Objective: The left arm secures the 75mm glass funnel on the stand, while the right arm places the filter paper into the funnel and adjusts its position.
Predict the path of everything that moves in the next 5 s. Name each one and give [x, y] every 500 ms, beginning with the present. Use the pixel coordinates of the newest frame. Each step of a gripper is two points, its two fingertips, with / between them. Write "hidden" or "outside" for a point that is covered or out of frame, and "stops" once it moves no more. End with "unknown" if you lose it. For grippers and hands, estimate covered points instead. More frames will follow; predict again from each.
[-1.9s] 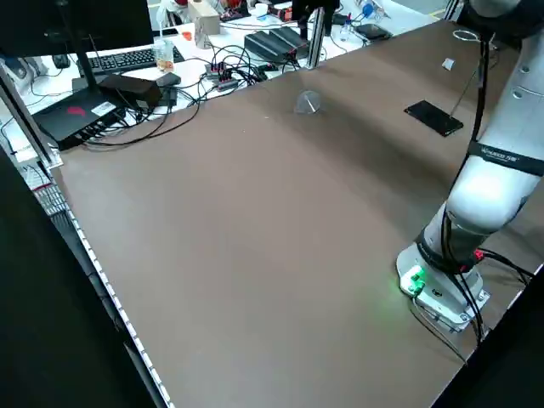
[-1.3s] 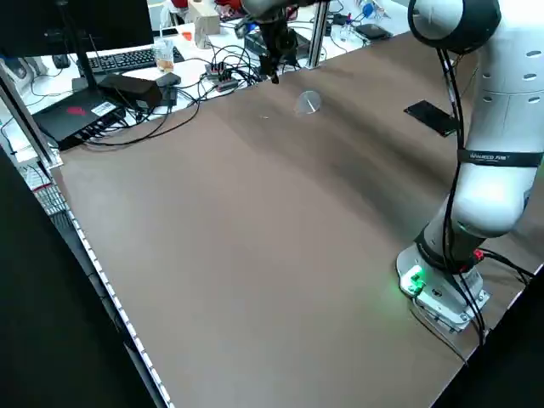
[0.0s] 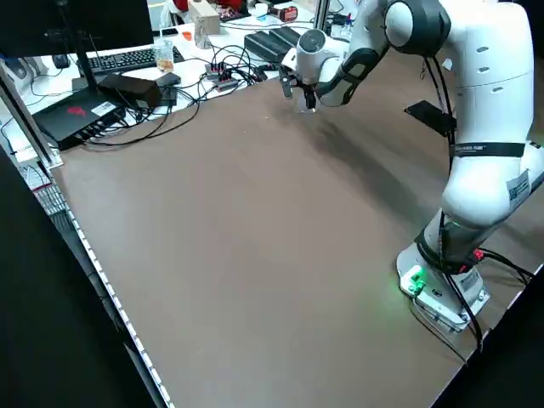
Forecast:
clear glass funnel: [308, 103] [308, 103] [307, 102] [307, 102] [305, 99] [303, 95] [312, 80] [327, 60] [341, 39] [350, 46] [357, 57]
left gripper: [288, 97]/[311, 108] [291, 97]/[313, 107] [291, 96]/[312, 104] [289, 94]/[310, 99] [288, 91]/[308, 95] [287, 89]/[307, 91] [301, 74]/[317, 75] [322, 51]/[333, 52] [342, 29]/[350, 29] [351, 34]/[357, 35] [358, 44]/[364, 45]

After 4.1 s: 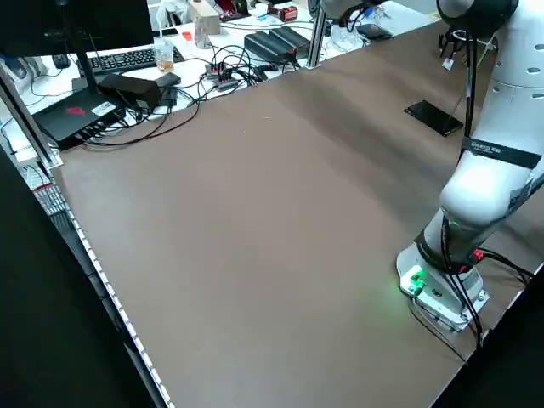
clear glass funnel: [343, 37] [351, 47] [358, 58] [363, 65] [363, 63] [367, 65] [371, 65] [379, 59] [399, 44] hidden hidden
left gripper: [345, 26]/[352, 25] [352, 36]/[358, 36] [359, 45]/[365, 47] [364, 50]/[369, 53] [366, 49]/[370, 51] [369, 51]/[374, 53] [373, 52]/[377, 55] [380, 47]/[384, 49] [399, 31]/[402, 33] outside outside

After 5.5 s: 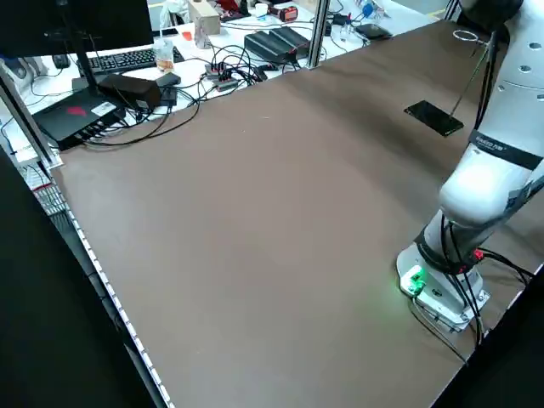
clear glass funnel: hidden hidden [467, 1] [467, 3] [468, 6] [468, 8] [467, 10] [465, 15] [464, 22] [463, 28] [463, 33]
left gripper: outside outside outside outside outside outside outside [468, 3]/[473, 6] [466, 11]/[471, 13] [465, 16]/[471, 18] [464, 20]/[471, 22]

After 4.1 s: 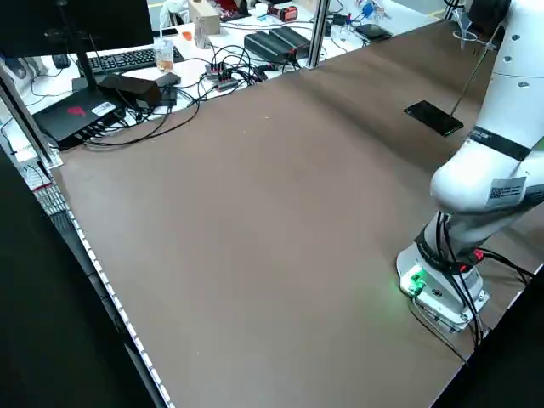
clear glass funnel: [463, 24] [463, 29] [463, 34] [462, 39] stops
left gripper: [466, 14]/[471, 15] [465, 17]/[471, 19] [464, 21]/[471, 23] [462, 25]/[471, 27] [441, 24]/[457, 22] [418, 23]/[442, 17] [380, 27]/[405, 24] [342, 31]/[367, 31] [307, 34]/[334, 37] [298, 30]/[324, 31] [292, 26]/[317, 27]

